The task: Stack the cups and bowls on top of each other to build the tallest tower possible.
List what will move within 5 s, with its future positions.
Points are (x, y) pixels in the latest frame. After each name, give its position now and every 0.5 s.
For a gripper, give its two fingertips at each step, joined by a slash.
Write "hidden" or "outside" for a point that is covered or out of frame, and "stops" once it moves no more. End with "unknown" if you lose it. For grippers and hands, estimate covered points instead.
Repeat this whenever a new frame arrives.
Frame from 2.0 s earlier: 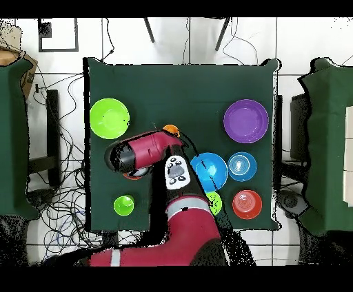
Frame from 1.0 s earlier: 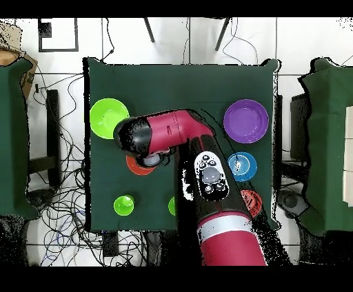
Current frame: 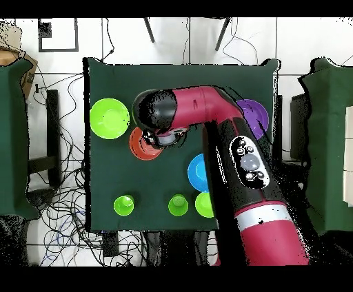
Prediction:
red bowl: (146, 143) (149, 138) (148, 137) (152, 135) (158, 127) (165, 122) (164, 120) (163, 120) (161, 122) (160, 124) (160, 126)
gripper: (167, 140)/(167, 140) (169, 136)/(169, 136) (167, 135)/(167, 135) (168, 135)/(168, 135) (177, 125)/(177, 125) (186, 119)/(186, 119) (184, 115)/(184, 115) (182, 114)/(182, 114) (180, 117)/(180, 117) (178, 118)/(178, 118) (178, 121)/(178, 121)

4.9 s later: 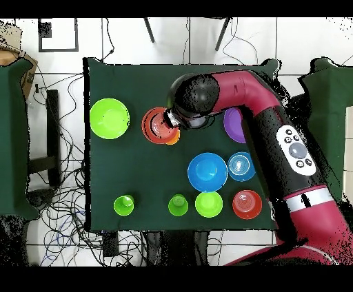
red bowl: (161, 126) (159, 127) (161, 127) (162, 128) (163, 129) (165, 125) (169, 118) (170, 115) (165, 117) (164, 117) (170, 118)
gripper: (178, 120)/(178, 120) (177, 122)/(177, 122) (179, 121)/(179, 121) (179, 122)/(179, 122) (179, 122)/(179, 122) (181, 117)/(181, 117) (185, 110)/(185, 110) (186, 107)/(186, 107) (181, 108)/(181, 108) (180, 109)/(180, 109) (187, 109)/(187, 109)

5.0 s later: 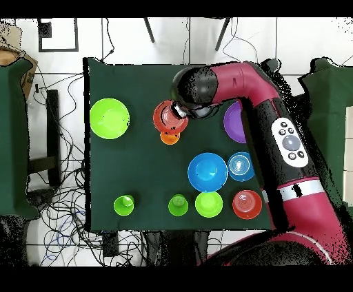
red bowl: (170, 118) (168, 123) (168, 125) (169, 126) (170, 126) (170, 126) (171, 126) (173, 127) (176, 128) (175, 131) (173, 137)
gripper: (187, 109)/(187, 109) (184, 115)/(184, 115) (183, 117)/(183, 117) (185, 118)/(185, 118) (185, 118)/(185, 118) (186, 118)/(186, 118) (186, 118)/(186, 118) (189, 119)/(189, 119) (191, 120)/(191, 120) (190, 124)/(190, 124) (186, 131)/(186, 131)

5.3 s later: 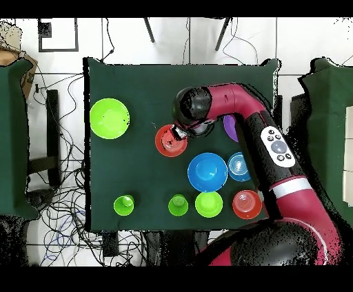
gripper: (185, 134)/(185, 134) (187, 136)/(187, 136) (187, 135)/(187, 135) (187, 135)/(187, 135) (187, 135)/(187, 135) (186, 132)/(186, 132) (186, 132)/(186, 132) (184, 132)/(184, 132) (178, 132)/(178, 132) stops

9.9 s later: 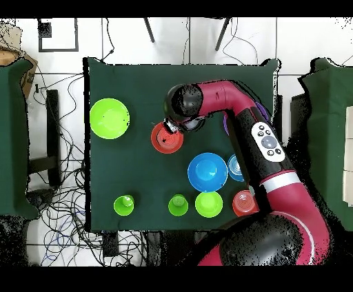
red bowl: (167, 137) (167, 137) (167, 137) (167, 137) (167, 137) (167, 135) (170, 129) (174, 122) (173, 123) (172, 125) (171, 128)
gripper: (177, 126)/(177, 126) (177, 126)/(177, 126) (177, 126)/(177, 126) (177, 126)/(177, 126) (177, 126)/(177, 126) (177, 125)/(177, 125) (180, 119)/(180, 119) (185, 111)/(185, 111) (182, 111)/(182, 111) (181, 112)/(181, 112) (181, 117)/(181, 117)

